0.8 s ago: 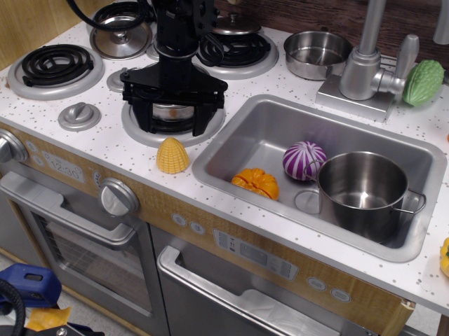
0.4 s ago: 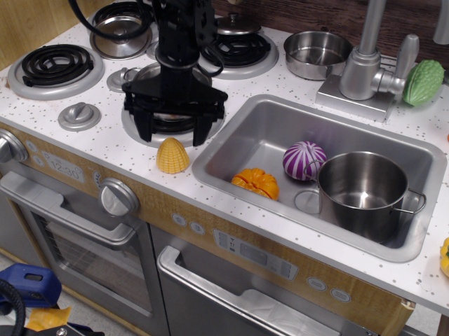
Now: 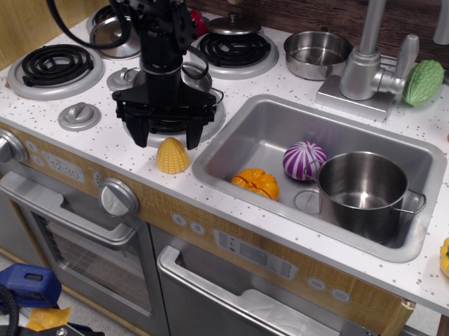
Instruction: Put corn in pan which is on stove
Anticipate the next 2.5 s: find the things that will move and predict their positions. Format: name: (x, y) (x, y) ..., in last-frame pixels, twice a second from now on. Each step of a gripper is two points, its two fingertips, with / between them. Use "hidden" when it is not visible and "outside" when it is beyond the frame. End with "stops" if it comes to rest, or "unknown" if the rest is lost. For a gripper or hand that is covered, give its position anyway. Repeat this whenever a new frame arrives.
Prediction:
yellow toy corn: (173, 156) (174, 155) (175, 155) (167, 120) (160, 85) (154, 57)
black robot gripper: (142, 146)/(192, 148) (149, 153)/(190, 154) (156, 160)/(189, 159) (149, 123)/(181, 126) (142, 86)/(173, 93) (137, 56)/(167, 66)

